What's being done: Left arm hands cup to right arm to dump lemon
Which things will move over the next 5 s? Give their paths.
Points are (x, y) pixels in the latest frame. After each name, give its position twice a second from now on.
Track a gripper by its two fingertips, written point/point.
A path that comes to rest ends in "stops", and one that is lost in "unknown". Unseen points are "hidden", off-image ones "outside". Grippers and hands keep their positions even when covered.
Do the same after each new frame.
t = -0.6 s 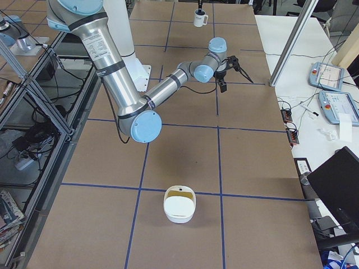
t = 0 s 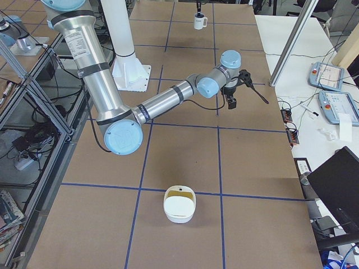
white mug: (200, 22) (199, 25) (198, 29) stops
robot's left gripper: (198, 18)/(198, 18) (199, 23)/(199, 23) (196, 26)/(196, 27) (196, 21)/(195, 25) (198, 5)/(196, 9) outside outside stops
robot's right gripper: (223, 95)/(230, 108) (221, 108)/(229, 122) (214, 121)/(223, 136) (207, 131)/(215, 147) (203, 143)/(211, 159) (192, 158)/(199, 176) (184, 168)/(189, 187) (179, 172)/(182, 192) stops

